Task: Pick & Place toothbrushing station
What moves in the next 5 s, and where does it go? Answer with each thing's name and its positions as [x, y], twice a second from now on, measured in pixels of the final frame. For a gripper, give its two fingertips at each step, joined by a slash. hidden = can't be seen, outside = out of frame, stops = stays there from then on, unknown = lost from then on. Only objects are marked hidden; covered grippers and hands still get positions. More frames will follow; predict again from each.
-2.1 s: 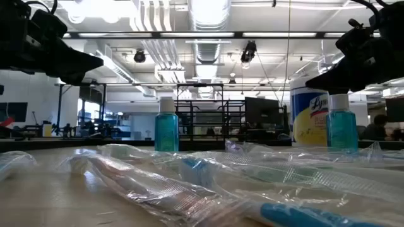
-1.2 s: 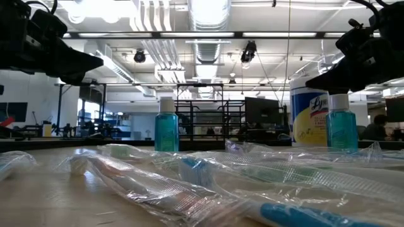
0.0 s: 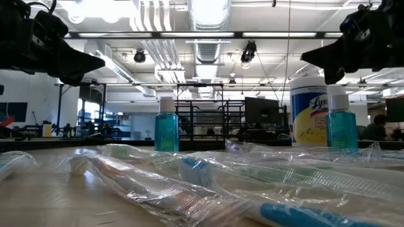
robot's right gripper: [301, 57]/[301, 57] [287, 54]/[287, 54] [281, 56]/[281, 56] [313, 45]/[313, 46] [320, 49]/[320, 51] [317, 52]/[328, 60] [331, 77]/[343, 79] [335, 89]/[347, 90] [336, 101]/[348, 102] [335, 102]/[345, 103] [338, 102]/[343, 103]

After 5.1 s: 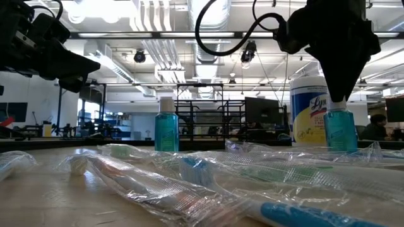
small blue mouthwash bottle: [340, 125] [324, 135] [306, 150] [306, 150] [308, 150] [311, 151] [299, 129] [276, 80] [251, 0] hidden hidden
robot's left gripper: [96, 73]/[95, 72] [96, 73]/[95, 73] [95, 73]/[94, 72] [95, 74]/[94, 73] [95, 75]/[94, 74] [95, 75]/[94, 75] [95, 75]/[94, 75] [96, 74]/[95, 73] [99, 48]/[97, 46] [123, 32]/[108, 12] outside
robot's right gripper: [338, 102]/[342, 103] [323, 86]/[325, 87] [321, 85]/[321, 85] [281, 117]/[287, 117] [278, 141]/[286, 142] [281, 160]/[287, 160] [278, 159]/[280, 159] [237, 50]/[239, 55] outside outside outside

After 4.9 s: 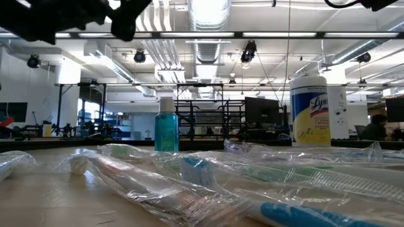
robot's left gripper: outside outside outside outside outside outside outside outside [247, 12]/[246, 7] [246, 16]/[246, 12] [246, 16]/[246, 12]

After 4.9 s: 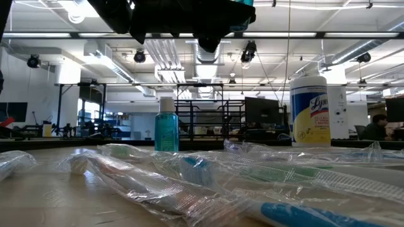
small blue mouthwash bottle: [242, 7] [242, 7] [242, 7] [242, 7] [242, 8] [243, 10] [243, 11] [240, 13] [232, 15] [223, 17] [201, 11]
robot's left gripper: [246, 16]/[246, 12] [246, 16]/[246, 12] [246, 16]/[246, 12] [246, 16]/[246, 11] [246, 17]/[246, 13] [246, 21]/[246, 17] [246, 23]/[246, 19] [245, 22]/[245, 18] [226, 24]/[221, 8] [164, 16]/outside [156, 24]/[147, 10]

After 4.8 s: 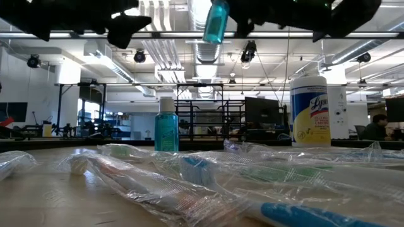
small blue mouthwash bottle: [218, 18] [175, 1] [163, 0] [161, 1] [160, 6] [160, 11] [162, 15] [162, 18] [162, 22] [163, 23] [163, 25]
robot's left gripper: [150, 19]/[140, 5] [164, 13]/outside [164, 11]/outside [167, 10]/[163, 2] [167, 11]/[164, 8] [165, 22]/[163, 19] [166, 26]/[165, 24] [166, 30]/[164, 28] [166, 33]/[165, 31] stops
robot's right gripper: outside outside outside outside outside outside outside outside outside/[176, 4] outside/[173, 9] [167, 7]/[170, 13]

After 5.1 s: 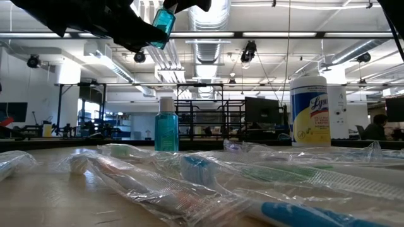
small blue mouthwash bottle: [163, 25] [162, 25] [170, 24] [183, 30] [198, 60] [205, 85] [202, 99] [202, 116] [201, 125] stops
robot's left gripper: [166, 35]/[165, 33] [166, 37]/[164, 33] [155, 39]/[147, 28] [122, 45]/[113, 36] [104, 47]/[104, 46] [105, 47]/[103, 45] [105, 57]/[103, 56] stops
robot's right gripper: [167, 7]/[169, 12] [167, 7]/[168, 12] [174, 8]/[176, 13] [187, 7]/[188, 11] [202, 42]/[202, 45] [209, 71]/[209, 73] [202, 83]/[203, 85] [199, 102]/[200, 104] [197, 111]/[199, 112] [198, 114]/[201, 116] [198, 111]/[201, 113]

